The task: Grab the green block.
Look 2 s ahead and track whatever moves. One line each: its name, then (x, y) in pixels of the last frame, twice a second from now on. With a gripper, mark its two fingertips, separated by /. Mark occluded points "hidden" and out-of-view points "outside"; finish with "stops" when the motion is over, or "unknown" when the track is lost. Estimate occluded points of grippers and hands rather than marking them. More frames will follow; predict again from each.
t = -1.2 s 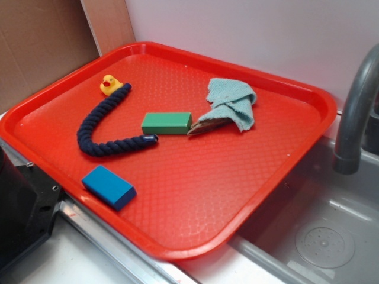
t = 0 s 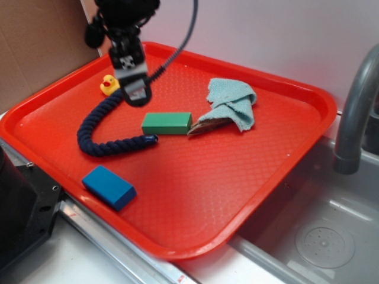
green block: (167, 123) (167, 124) (156, 125) (116, 109) (64, 60)
dark blue rope: (107, 127) (107, 127) (104, 128) (98, 130) (98, 130)
robot's right gripper: (146, 70)/(150, 99) (175, 115)/(178, 143) (177, 123)/(180, 150) (138, 109)/(142, 130) (64, 18)/(83, 28)

